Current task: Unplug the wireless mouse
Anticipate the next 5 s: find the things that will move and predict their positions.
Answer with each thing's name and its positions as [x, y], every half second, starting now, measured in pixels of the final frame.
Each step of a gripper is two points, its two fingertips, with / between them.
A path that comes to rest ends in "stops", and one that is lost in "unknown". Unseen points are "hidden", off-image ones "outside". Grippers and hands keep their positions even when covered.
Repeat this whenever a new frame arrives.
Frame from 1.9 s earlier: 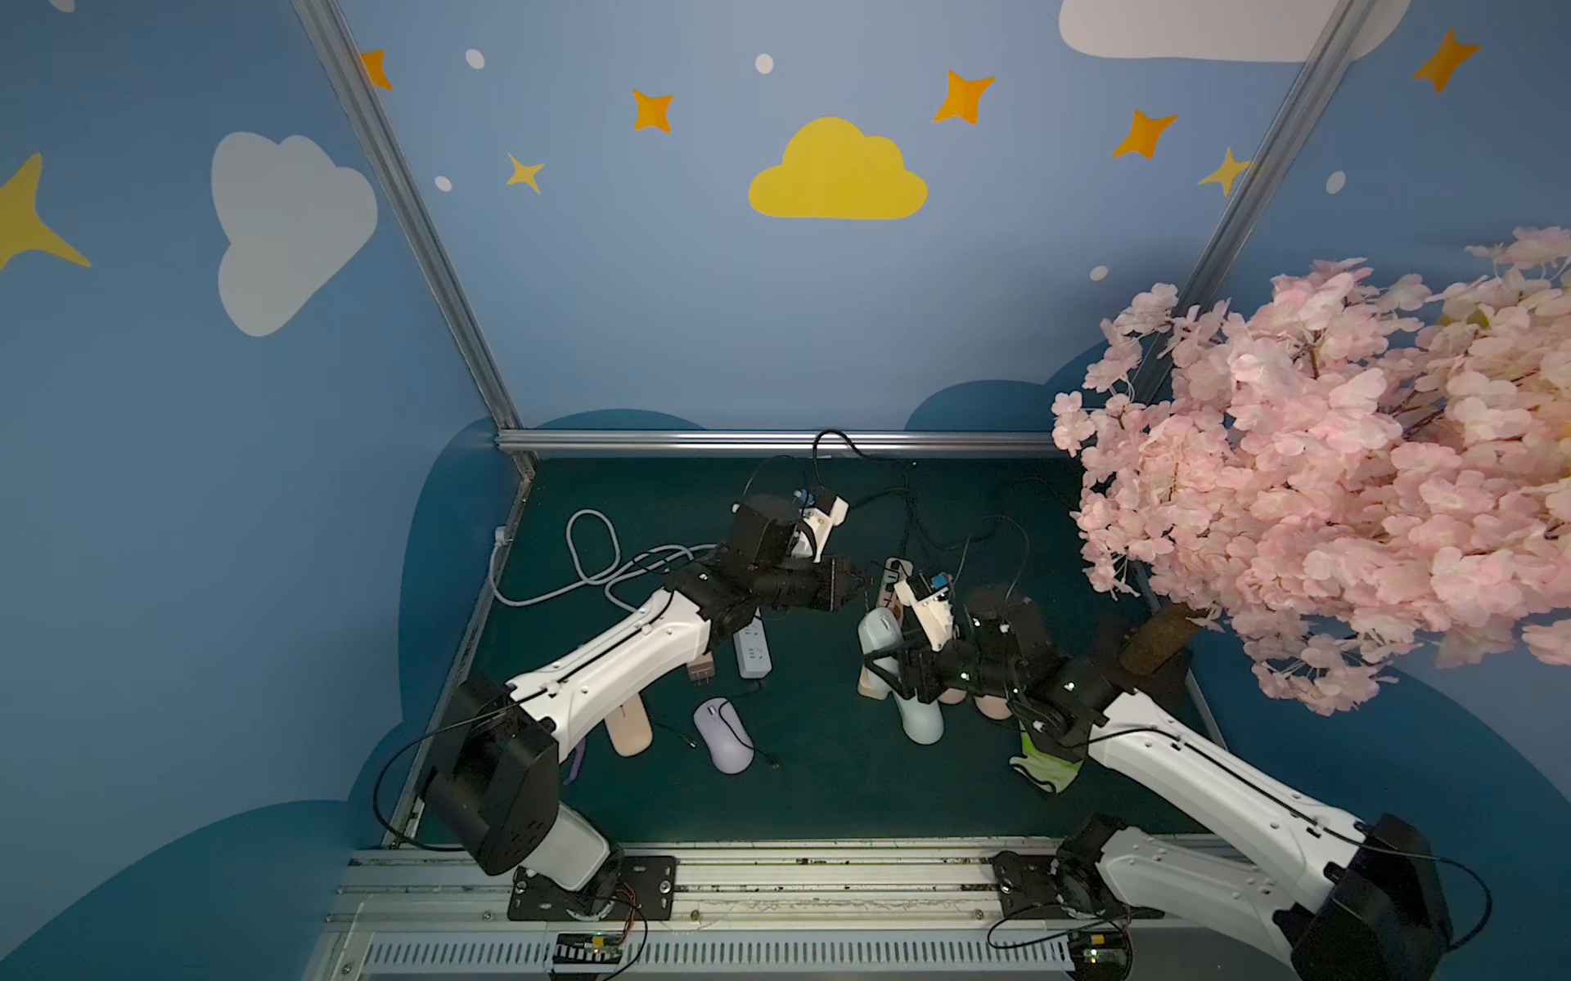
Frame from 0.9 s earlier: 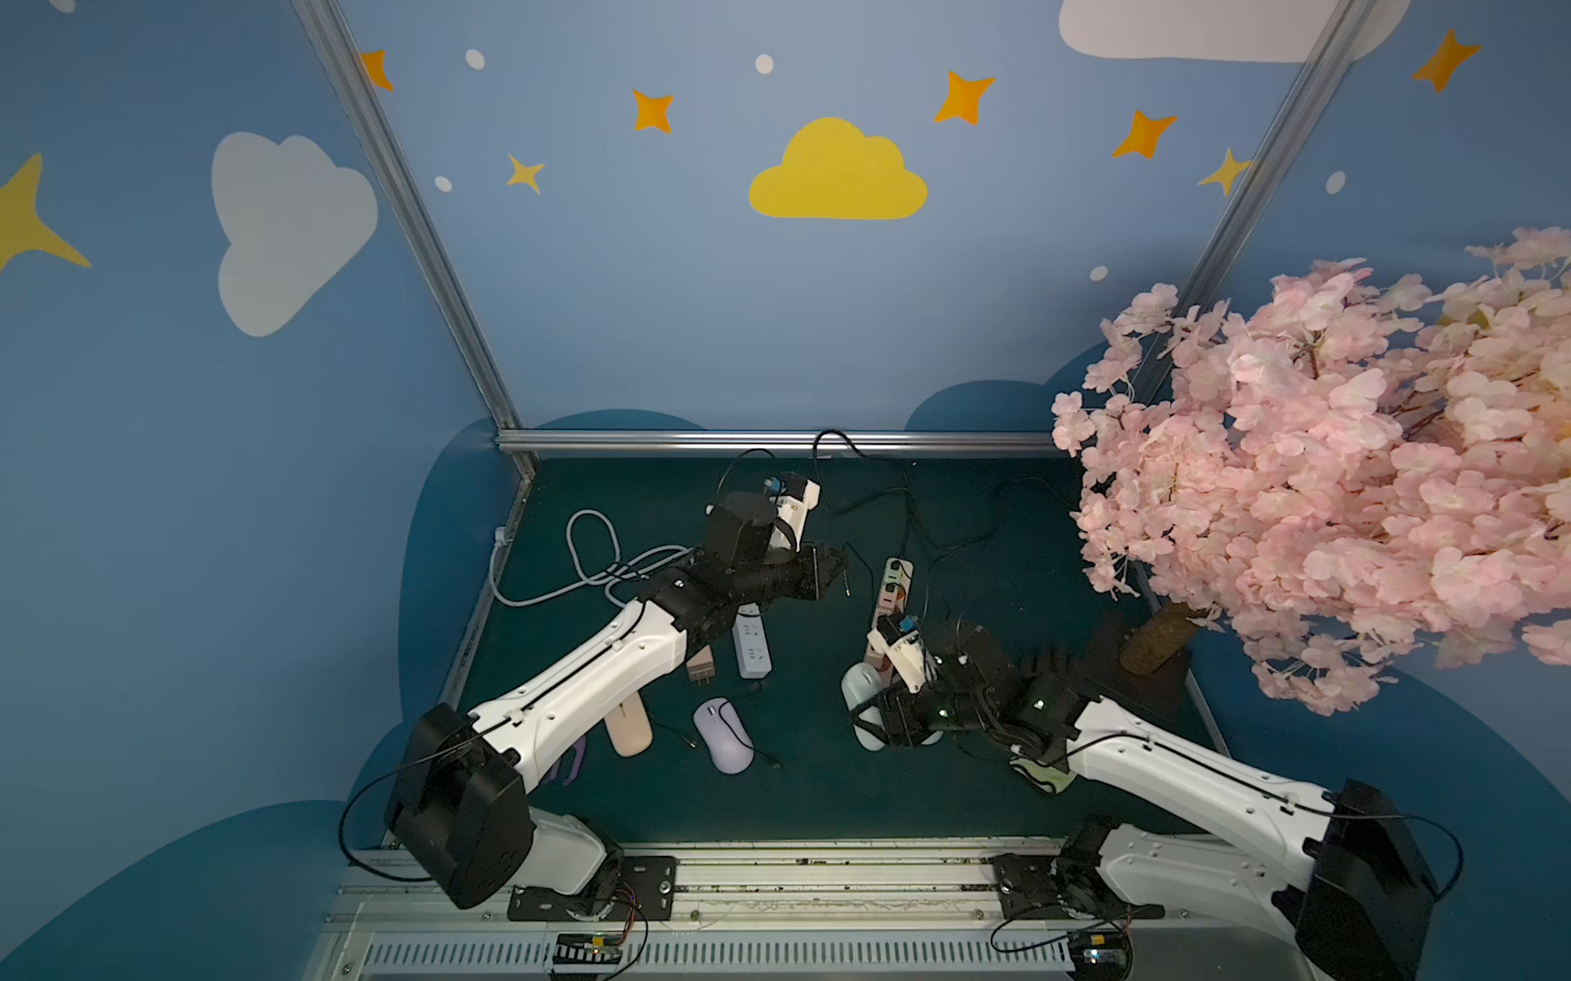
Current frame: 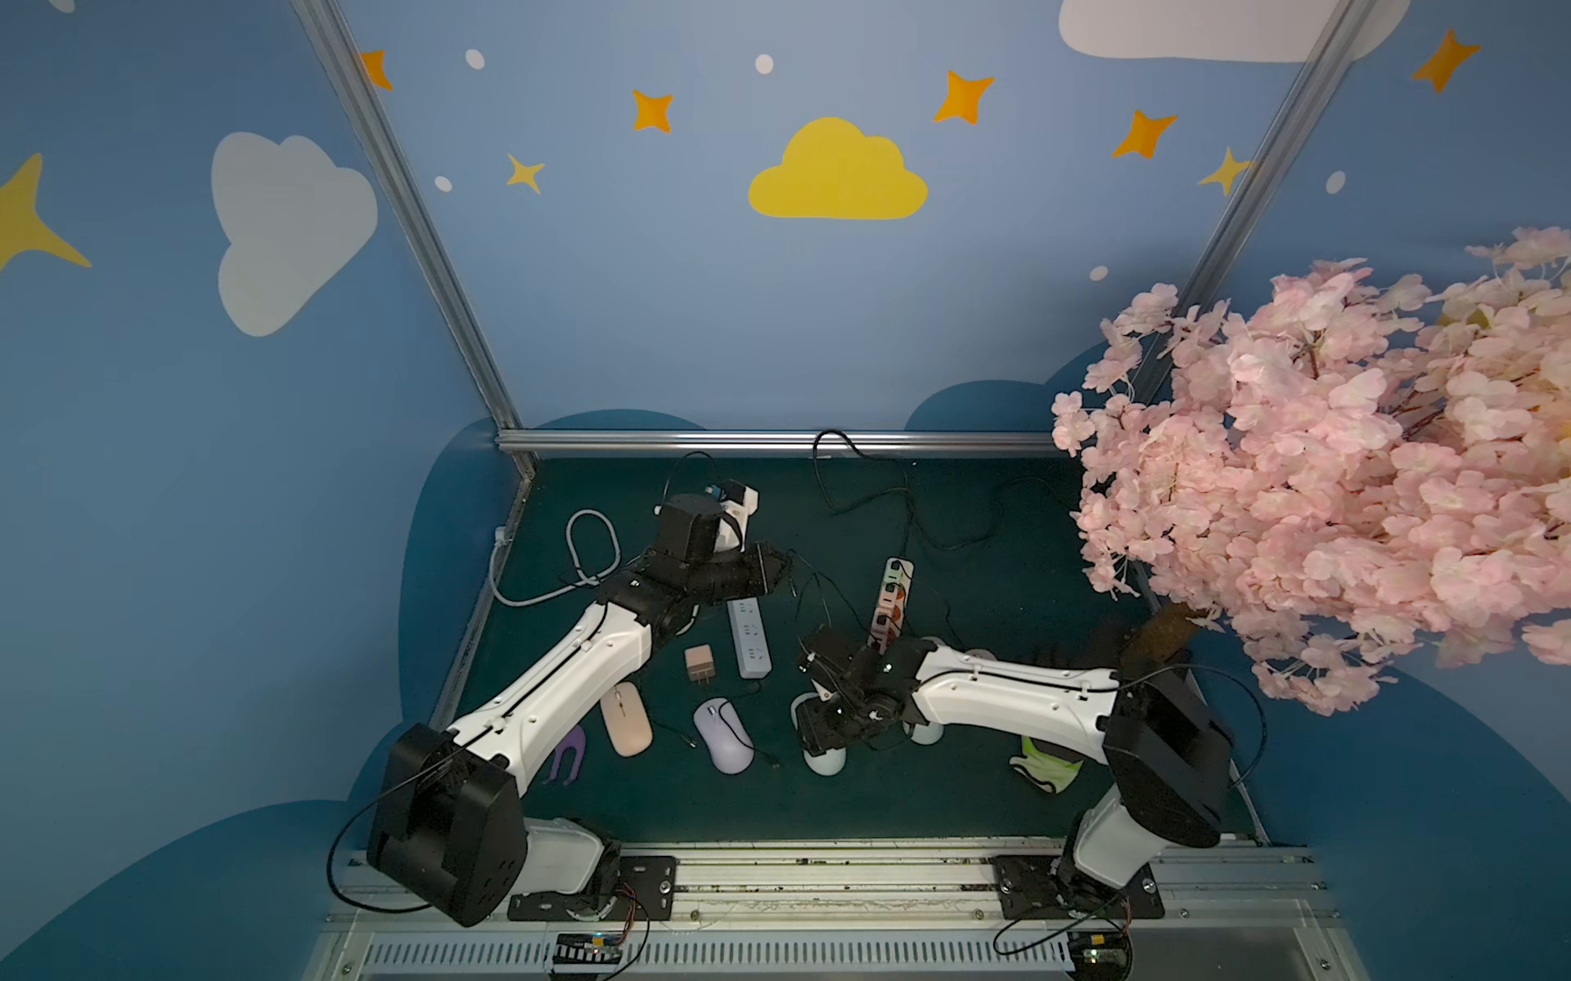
thin black USB cable: [822, 601] [817, 608] [819, 610] [824, 615] [835, 633] [822, 650] [813, 679] [813, 684] [813, 684] [813, 684] [851, 707]
left gripper: [793, 562]/[790, 574] [785, 571]/[783, 584] [788, 574]/[786, 586] [794, 580]/[792, 593] [808, 630]/[806, 642] [791, 689]/[784, 703] [768, 716]/[758, 726] [758, 728]/[749, 738] [758, 728]/[749, 738] [758, 728]/[749, 738] [818, 700]/[806, 724]
right gripper: [800, 738]/[837, 728] [800, 748]/[840, 738] [805, 740]/[844, 722] [831, 728]/[844, 689] [886, 683]/[898, 648] [874, 645]/[904, 645] [854, 630]/[898, 643] [852, 638]/[896, 648] [860, 644]/[892, 650] [864, 647]/[891, 652] [872, 647]/[893, 656]

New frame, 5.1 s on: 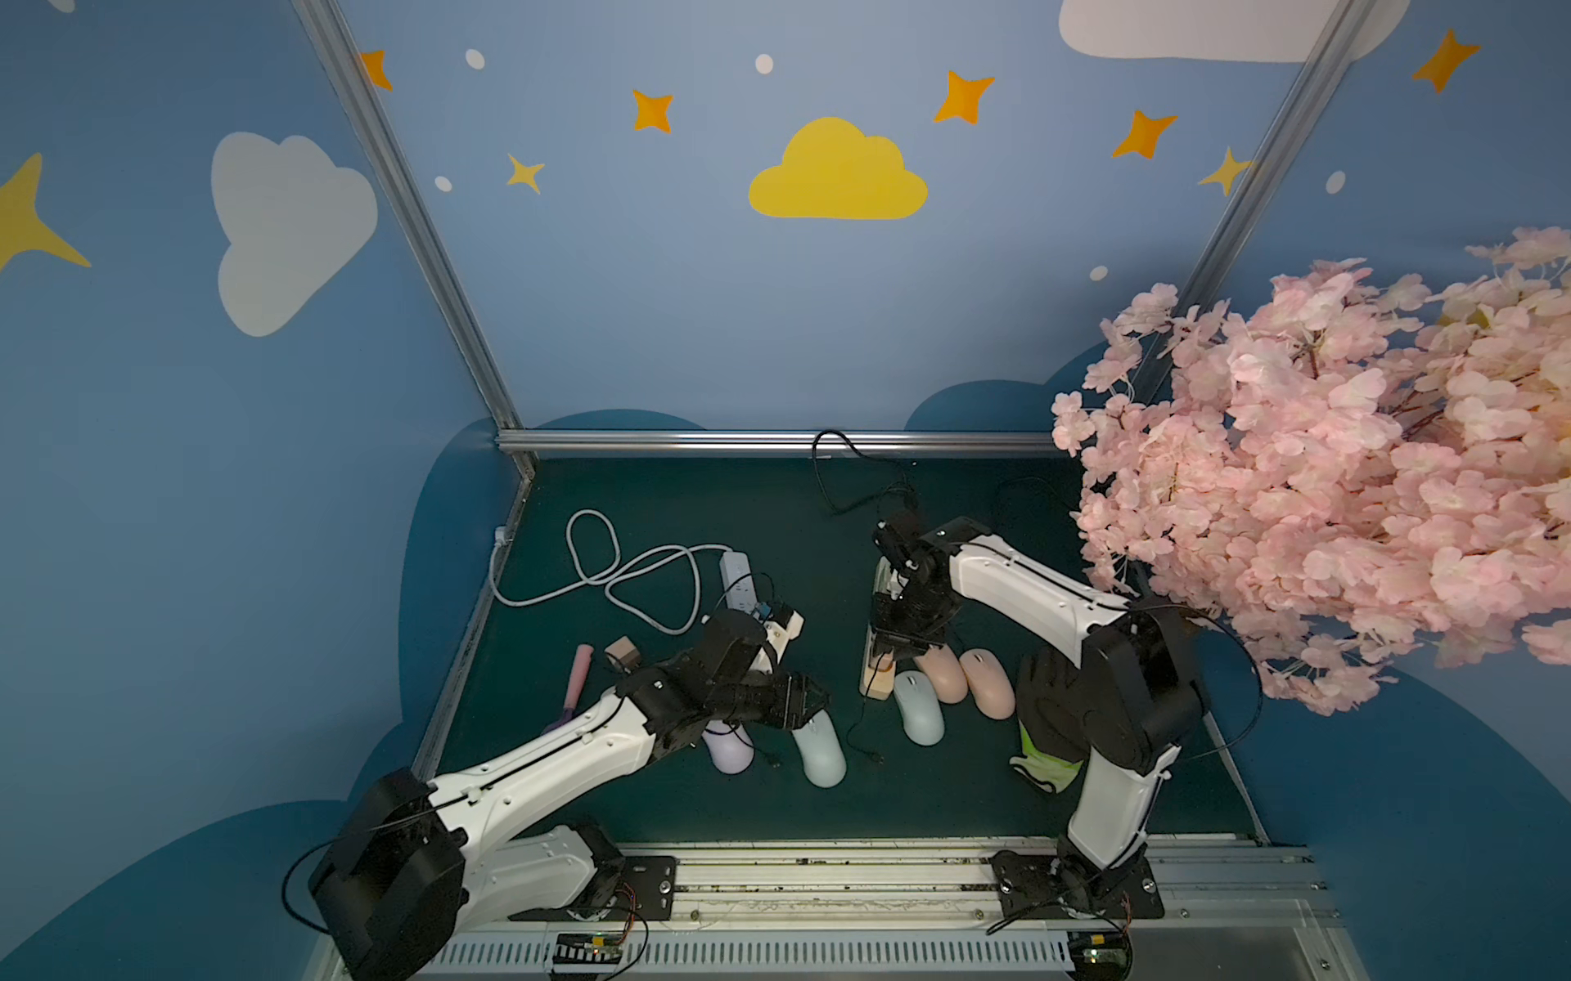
thin black USB cable: [859, 711] [879, 708] [889, 706] [891, 704] [891, 704] [896, 704] stops
left gripper: [830, 694]/[817, 721] [849, 668]/[837, 696] [860, 649]/[850, 674] [861, 647]/[852, 671] stops
right gripper: [874, 647]/[893, 657] [880, 640]/[890, 655] [874, 630]/[884, 647] [874, 630]/[884, 645] [874, 630]/[884, 645] [879, 630]/[889, 647] [878, 629]/[888, 647] [877, 629]/[887, 646] [876, 628]/[886, 645] [891, 625]/[901, 643] [891, 620]/[904, 639]

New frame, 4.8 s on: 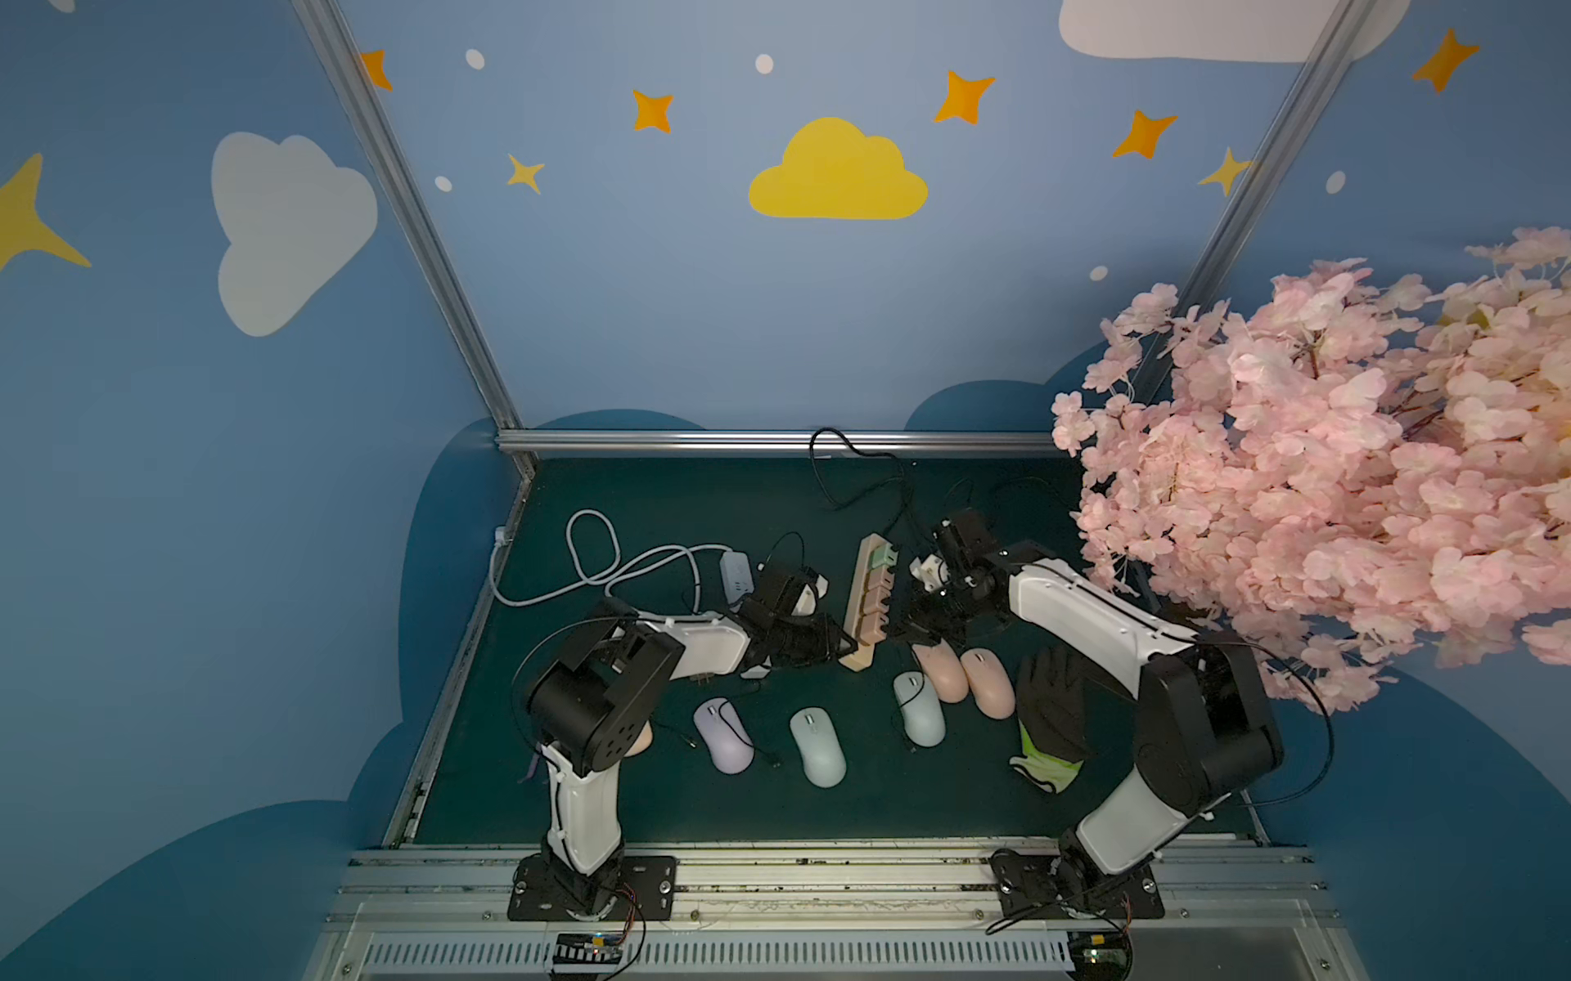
small pink USB charger: [874, 633] [874, 633] [871, 633] [870, 629] [869, 628] [867, 628] [867, 628] [869, 628] [871, 630] [885, 617] [886, 598]
thin black USB cable: [903, 697] [903, 697] [903, 697] [905, 691] [906, 689] [906, 689] [906, 689] [907, 689] [910, 687] [923, 675] [930, 659]
right gripper: [906, 620]/[916, 640] [869, 618]/[886, 638] [864, 623]/[881, 638] [862, 621]/[878, 636] [862, 620]/[876, 635] [860, 620]/[875, 635] [859, 620]/[874, 635] [862, 621]/[877, 636] [863, 622]/[878, 637] [878, 609]/[889, 626] [877, 591]/[888, 608]

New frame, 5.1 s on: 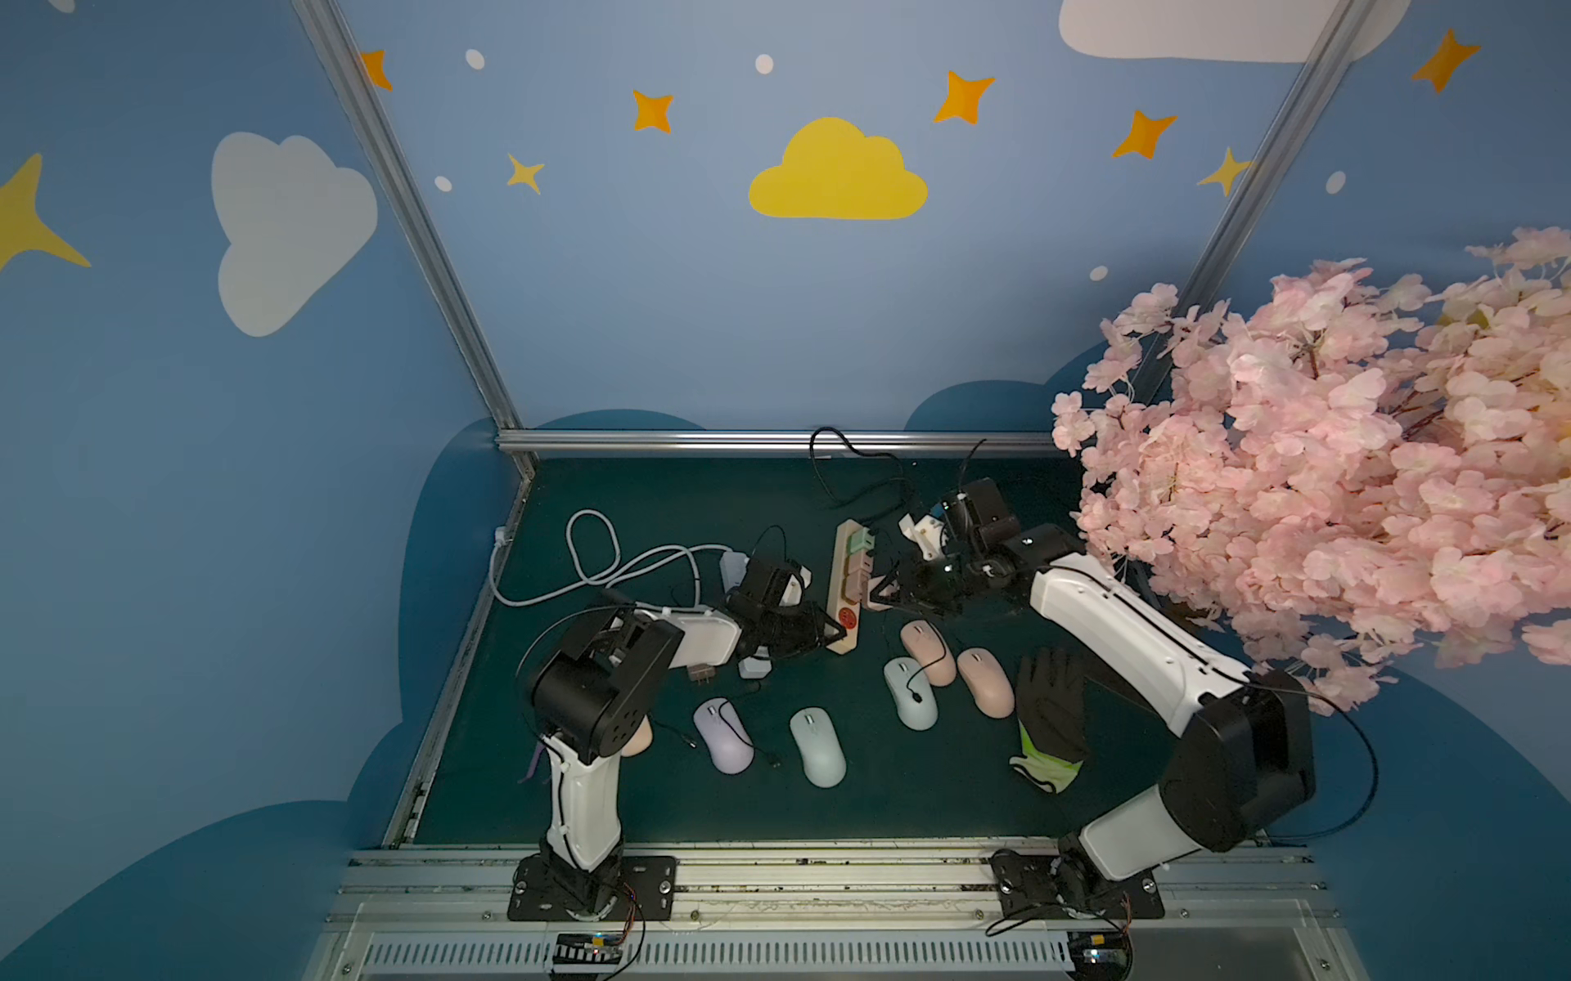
pale blue mouse: [908, 692] [886, 660] [874, 650] stops
pink mouse: [928, 652] [898, 618] [886, 611] stops
pink mouse: [984, 682] [960, 652] [947, 643] stops
small pink USB charger: [884, 594] [886, 581] [879, 567] [839, 557] [827, 584] [829, 590] stops
thin black USB cable: [930, 655] [945, 625] [935, 611] [895, 600] stops
left gripper: [844, 625]/[837, 643] [832, 603]/[825, 623] [808, 557]/[800, 594] [799, 594]/[782, 632] [822, 594]/[825, 628] [832, 582]/[837, 606] stops
right gripper: [874, 586]/[886, 603] [881, 576]/[889, 594] [874, 562]/[881, 579] [830, 554]/[840, 571] [822, 581]/[835, 596] [836, 583]/[845, 598] [848, 581]/[855, 594] [861, 579]/[866, 591] stops

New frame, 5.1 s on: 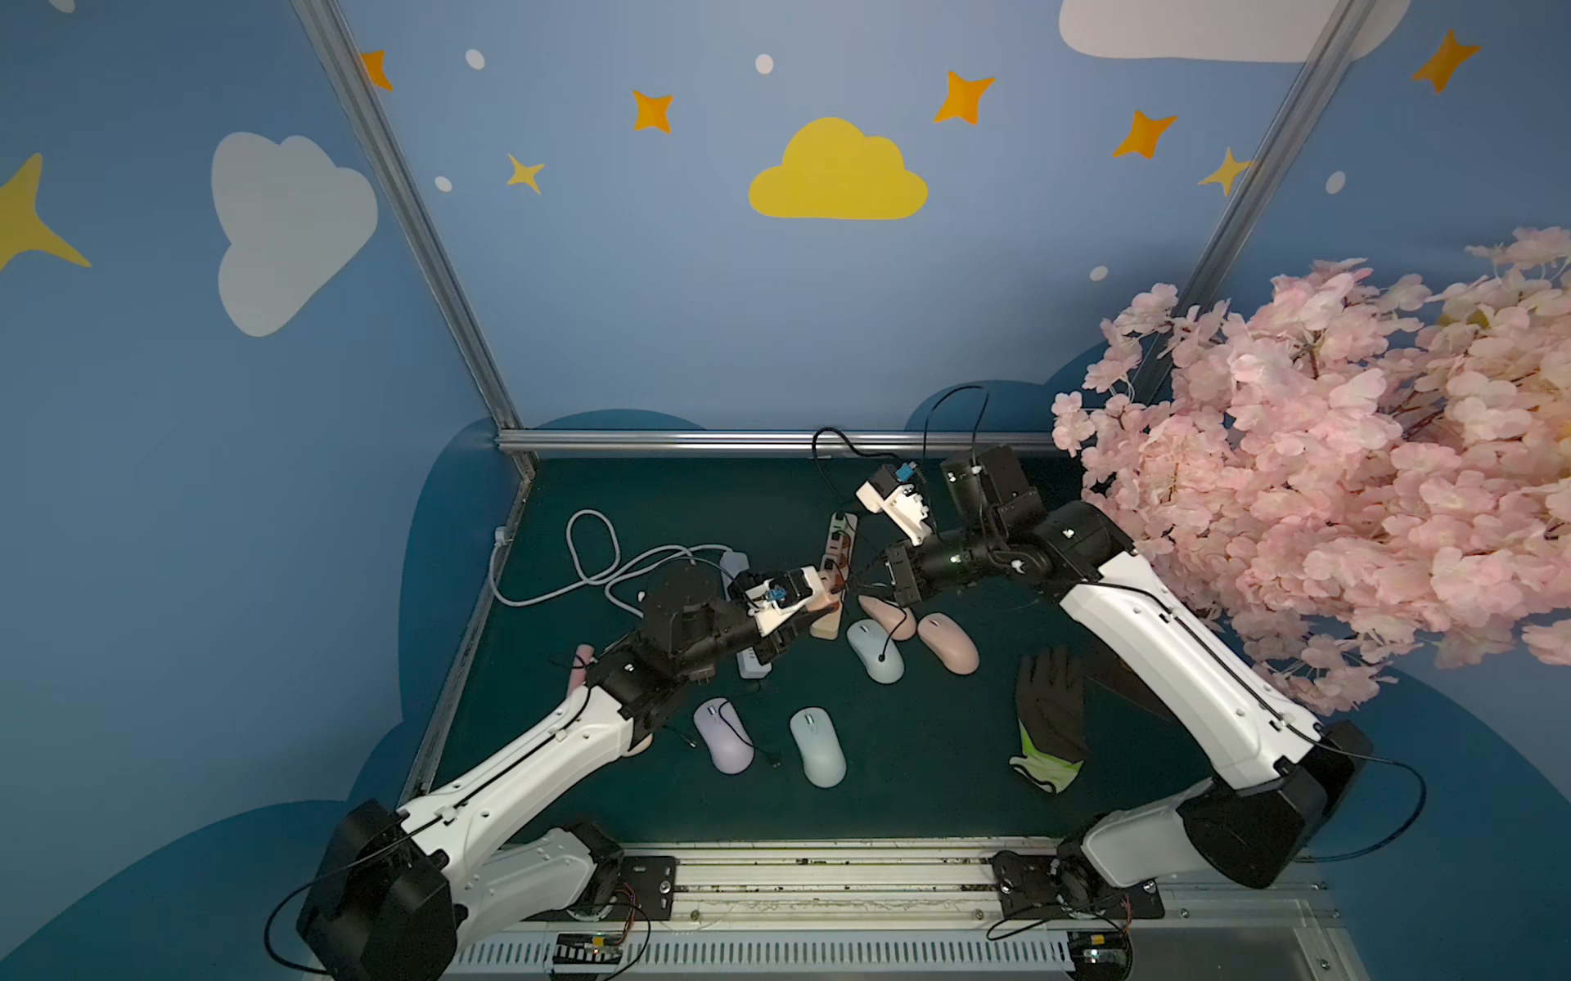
small pink USB charger: [825, 598] [822, 598] [803, 610] [779, 602] [745, 576] [701, 565] [706, 570] [705, 578] [725, 594] [791, 656] [812, 671]
thin black USB cable: [891, 611] [891, 611] [914, 591] [927, 596] [919, 629] [872, 674] [861, 714] [837, 716] [839, 712] [857, 701] [859, 699]
left gripper: [830, 589]/[835, 608] [827, 589]/[832, 608] [806, 598]/[811, 621] [780, 591]/[788, 614] [742, 567]/[755, 588] [696, 560]/[713, 577] [701, 563]/[718, 580] [702, 571]/[718, 588] [731, 590]/[743, 608] [803, 656]/[794, 677] [822, 667]/[807, 689]
right gripper: [862, 579]/[867, 591] [859, 581]/[864, 594] [878, 562]/[882, 574] [891, 562]/[895, 573] [882, 590]/[887, 599] [824, 644]/[832, 650] [815, 679]/[824, 684] [791, 650]/[804, 655] [793, 645]/[817, 652] [873, 610]/[884, 633] [922, 613]/[928, 644]

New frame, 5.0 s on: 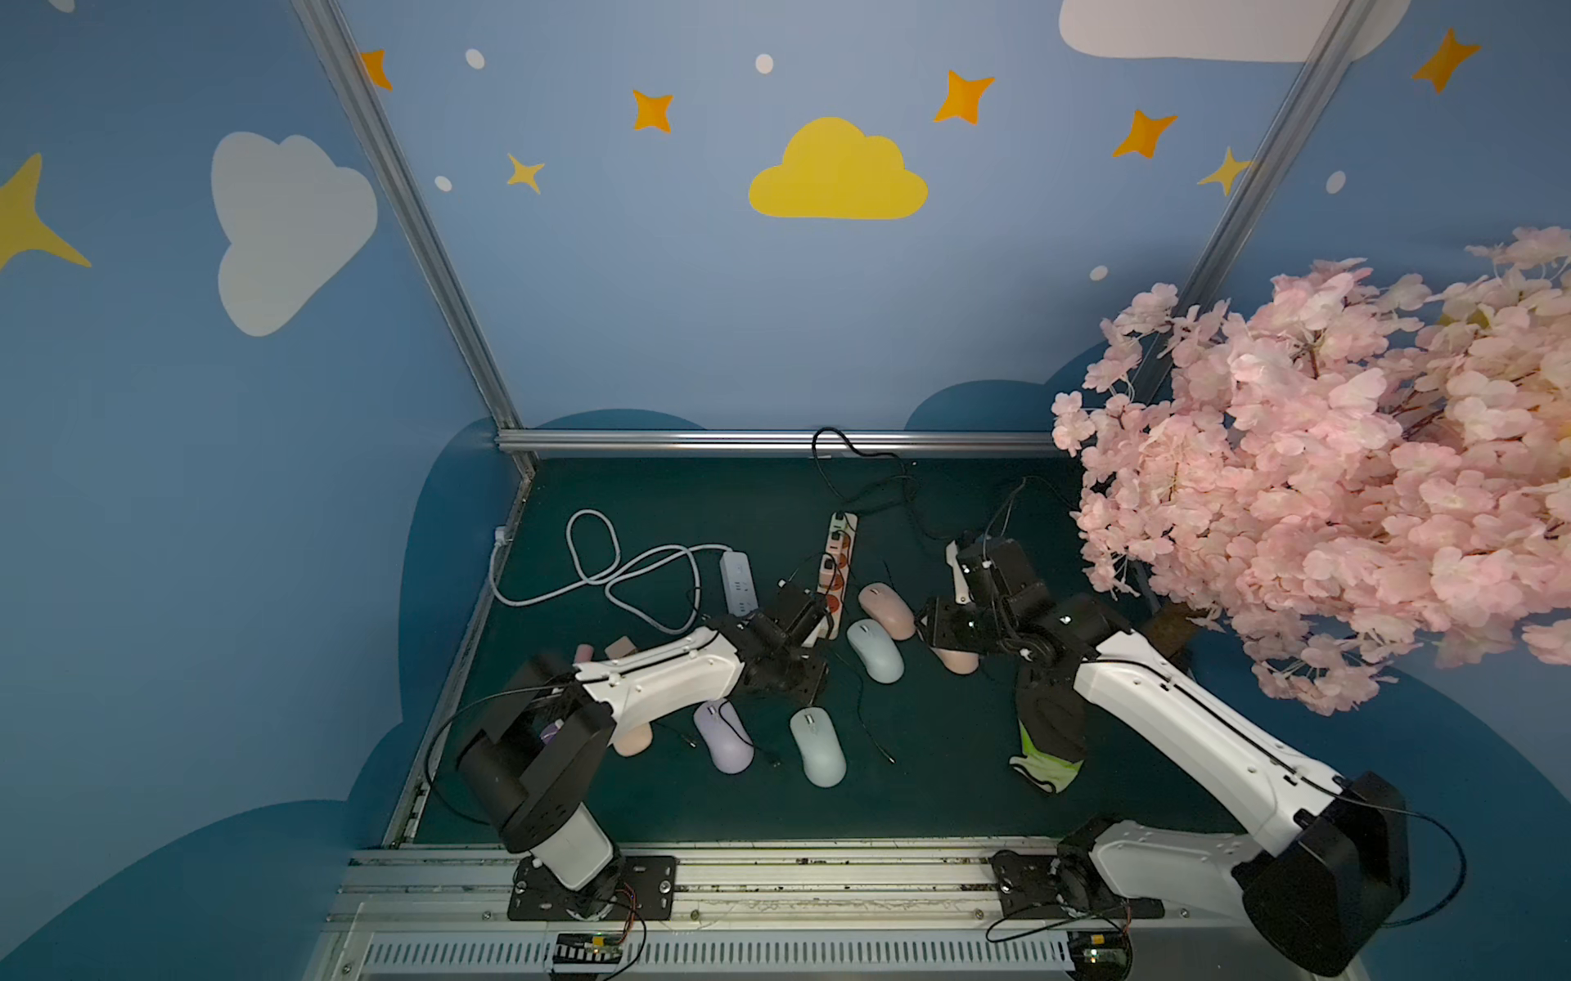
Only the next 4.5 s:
left gripper: [822, 667]/[808, 689] [814, 684]/[792, 702] [823, 677]/[799, 701] [826, 638]/[814, 672] [791, 617]/[786, 652] [778, 613]/[773, 650] [776, 613]/[771, 650] [775, 608]/[770, 646] [803, 599]/[798, 630] [831, 590]/[826, 613]
right gripper: [925, 613]/[930, 645] [924, 614]/[930, 646] [909, 614]/[918, 645] [874, 617]/[892, 640] [860, 639]/[895, 641] [855, 651]/[893, 643] [857, 655]/[891, 643] [856, 657]/[890, 645] [848, 654]/[882, 639] [841, 650]/[873, 633]

